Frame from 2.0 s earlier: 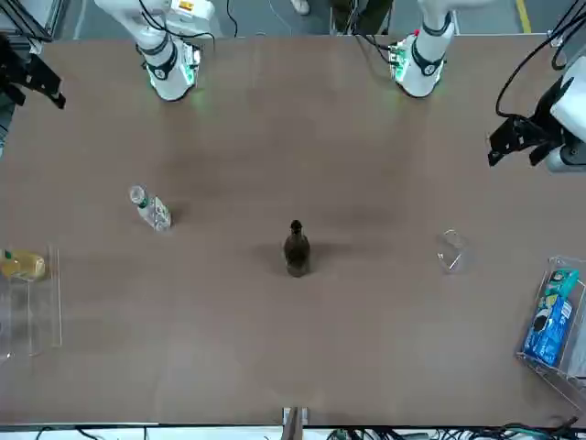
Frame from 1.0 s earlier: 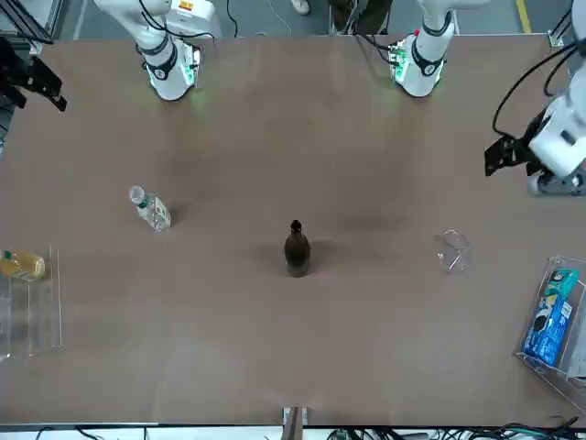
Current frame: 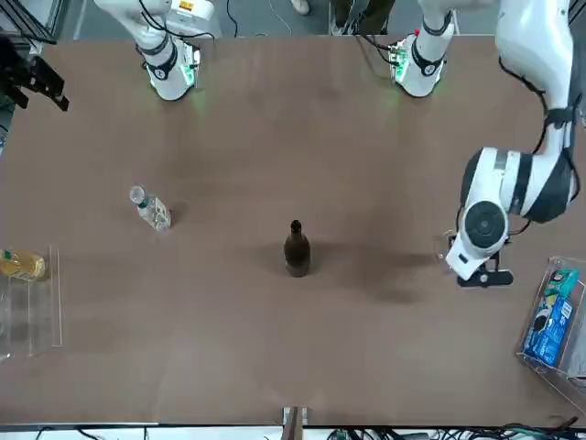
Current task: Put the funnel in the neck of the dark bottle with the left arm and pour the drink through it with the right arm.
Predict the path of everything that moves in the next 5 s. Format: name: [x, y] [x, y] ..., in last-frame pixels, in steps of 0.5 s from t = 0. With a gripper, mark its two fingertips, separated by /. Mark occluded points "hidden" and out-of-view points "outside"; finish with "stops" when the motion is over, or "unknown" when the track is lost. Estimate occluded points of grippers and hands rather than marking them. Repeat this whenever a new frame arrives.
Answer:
clear funnel: [451, 251] hidden hidden hidden hidden hidden [448, 229] [427, 205] [391, 177] [352, 176] [315, 182]
left gripper: [67, 110]/[26, 107] [67, 110]/[26, 107] [67, 110]/[26, 107] [67, 110]/[26, 107] [69, 111]/[29, 109] [70, 112]/[29, 110] [70, 113]/[28, 111] [62, 120]/[21, 118] [59, 128]/[18, 126] [54, 127]/[15, 132] [48, 124]/[11, 138]
right gripper: [450, 248]/[478, 254] [446, 254]/[470, 258] [446, 255]/[462, 258] [449, 255]/[457, 257] [449, 255]/[457, 257] [449, 250]/[457, 253] [446, 237]/[455, 240] [432, 197]/[440, 201] [404, 170]/[411, 176] [367, 168]/[373, 176] [328, 173]/[334, 180]

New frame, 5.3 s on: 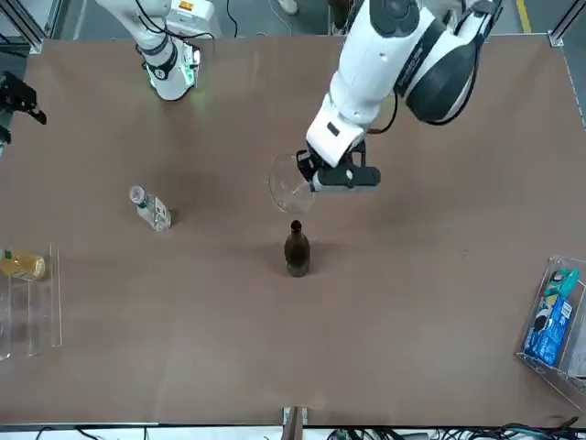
clear funnel: [292, 185] [299, 198] [301, 204] [300, 207] [299, 209] [299, 211] stops
left gripper: [45, 123]/[9, 142] [64, 147]/[43, 180] [92, 179]/[82, 217] [115, 198]/[109, 233] [131, 199]/[126, 232] [139, 196]/[136, 228] [145, 195]/[143, 228] [153, 197]/[151, 231] [158, 200]/[156, 230] [160, 202]/[158, 227] [161, 203]/[160, 223]
right gripper: [304, 175]/[310, 182] [310, 184]/[316, 191] [311, 190]/[317, 197] [309, 192]/[315, 200] [308, 195]/[314, 201] [308, 195]/[314, 202] [303, 199]/[310, 205] [297, 201]/[306, 208] [303, 206]/[313, 213] [321, 223]/[330, 233] [327, 243]/[341, 232]

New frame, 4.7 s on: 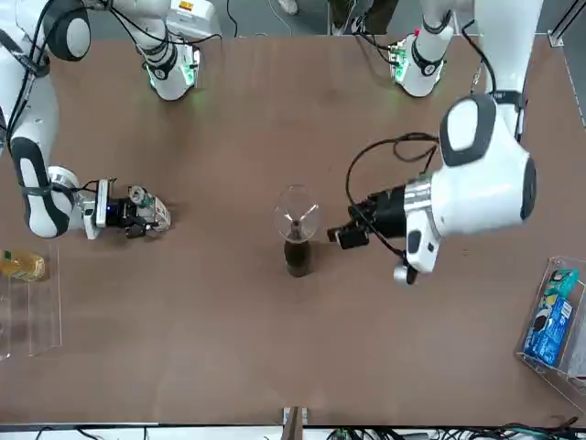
clear plastic drink bottle: [152, 210] [152, 210] [151, 211] [144, 214] [128, 217] [127, 216] [130, 214] [146, 195] [166, 171] [185, 148] [211, 142]
left gripper: [160, 203]/[158, 225] [161, 203]/[160, 222] [160, 204]/[160, 221] [151, 204]/[152, 225] [134, 204]/[133, 229] [137, 203]/[130, 228] [145, 201]/[131, 225] [161, 181]/[143, 203] [178, 155]/[158, 175] [196, 130]/[173, 148] [223, 126]/[200, 139]
right gripper: [329, 232]/[339, 245] [328, 247]/[341, 231] [335, 246]/[340, 243] [332, 248]/[333, 238] [323, 264]/[320, 231] [314, 265]/[314, 224] [305, 263]/[311, 216] [299, 259]/[307, 209] [295, 255]/[303, 203] [290, 251]/[299, 196] [290, 249]/[298, 197]

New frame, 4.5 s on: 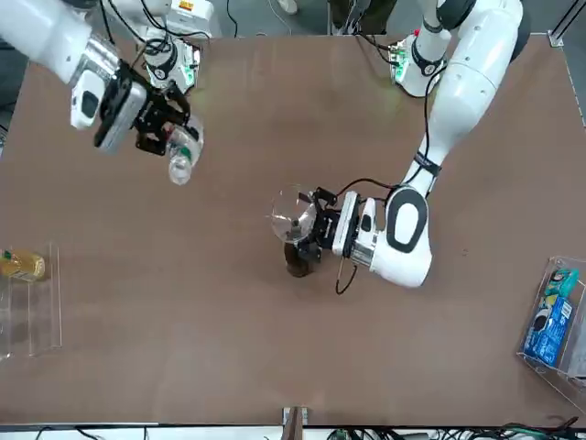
clear plastic drink bottle: [185, 148] [211, 142] [237, 136] [260, 133] [270, 138] [279, 143] [288, 146] [294, 142] stops
left gripper: [196, 130]/[173, 148] [223, 126]/[200, 139] [250, 122]/[226, 131] [273, 119]/[249, 125] [282, 123]/[259, 128] [290, 127]/[269, 131] [299, 131]/[278, 135] [305, 134]/[284, 138] stops
right gripper: [290, 251]/[299, 196] [290, 249]/[298, 197] [289, 247]/[296, 198] [288, 245]/[295, 199] [288, 242]/[294, 199] [287, 238]/[293, 200] stops

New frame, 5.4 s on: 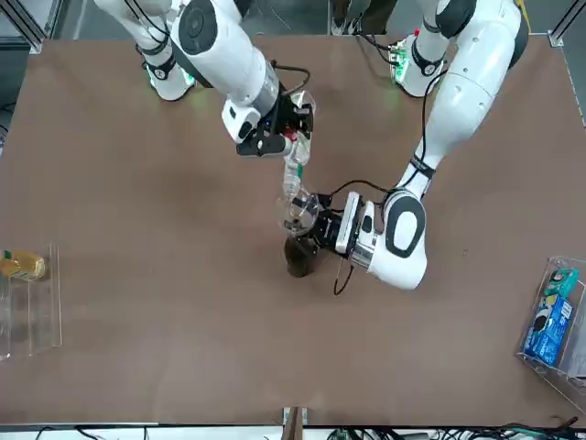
clear plastic drink bottle: [299, 143] [297, 146] [275, 156] [244, 173] [175, 214] [127, 215] [112, 212] [124, 218] [143, 219] [152, 216] [156, 215]
left gripper: [309, 137]/[288, 140] [309, 138]/[287, 142] [286, 145]/[265, 150] [254, 158]/[232, 166] [185, 199]/[162, 212] [138, 202]/[115, 222] [117, 196]/[104, 225] [129, 203]/[125, 233] [147, 205]/[148, 231] [158, 205]/[159, 227] [162, 205]/[162, 226]
right gripper: [287, 236]/[293, 200] [287, 236]/[293, 200] [289, 244]/[296, 197] [293, 251]/[302, 197] [307, 256]/[317, 210] [352, 260]/[361, 213] [418, 258]/[415, 208] [466, 223]/[441, 186] [507, 204]/[473, 178] [531, 188]/[492, 171] [523, 195]/[483, 188]

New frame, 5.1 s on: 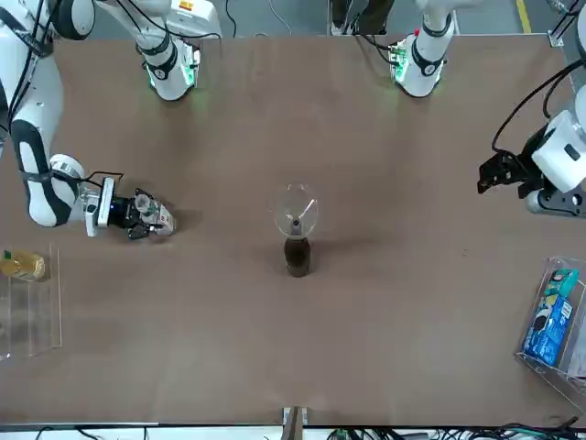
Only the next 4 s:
left gripper: [163, 205]/[163, 226] [164, 205]/[163, 228] [163, 203]/[162, 232] [159, 201]/[157, 236] [146, 197]/[144, 237] [124, 192]/[121, 230] [95, 177]/[88, 214] [74, 156]/[56, 184] [70, 139]/[37, 148]
right gripper: [520, 197]/[480, 192] [531, 181]/[489, 179] [529, 178]/[487, 175] [529, 177]/[487, 174] [532, 176]/[489, 173] [534, 175]/[492, 172] stops

